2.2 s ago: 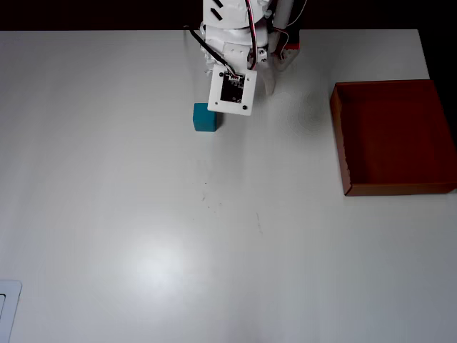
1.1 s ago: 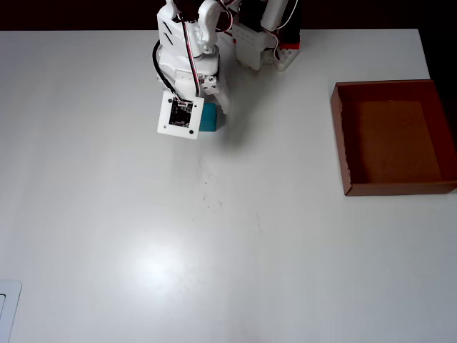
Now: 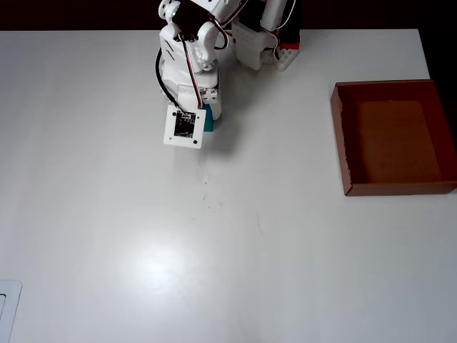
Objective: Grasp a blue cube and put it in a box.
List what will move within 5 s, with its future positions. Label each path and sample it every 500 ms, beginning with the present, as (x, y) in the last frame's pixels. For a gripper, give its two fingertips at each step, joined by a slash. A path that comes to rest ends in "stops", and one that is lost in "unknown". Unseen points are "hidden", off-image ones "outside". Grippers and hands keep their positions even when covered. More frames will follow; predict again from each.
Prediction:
blue cube: (202, 117) (208, 115) (214, 112) (245, 112) (313, 114) (393, 91) (403, 115) (399, 126) (393, 132) stops
gripper: (193, 120)/(198, 123) (195, 119)/(197, 120) (199, 109)/(201, 110) (223, 114)/(225, 116) (296, 117)/(299, 118) (379, 94)/(382, 94) (393, 118)/(396, 118) (394, 129)/(397, 130) (385, 135)/(388, 135) (378, 135)/(398, 138) (381, 124)/(402, 128)

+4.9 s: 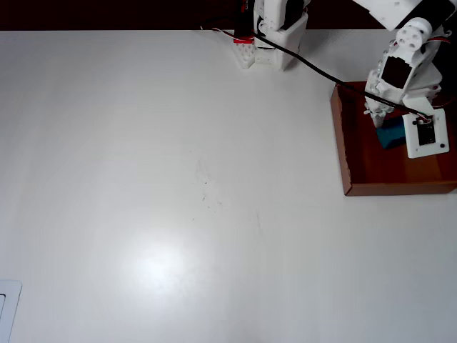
gripper: (380, 127)/(401, 131) (381, 112)/(404, 115) (384, 96)/(408, 97) (385, 86)/(409, 85) (367, 83)/(390, 82) (341, 90)/(361, 88) (323, 101)/(341, 101) (321, 104)/(337, 104) (321, 108)/(336, 109) (326, 110)/(341, 110) (334, 105)/(346, 104)

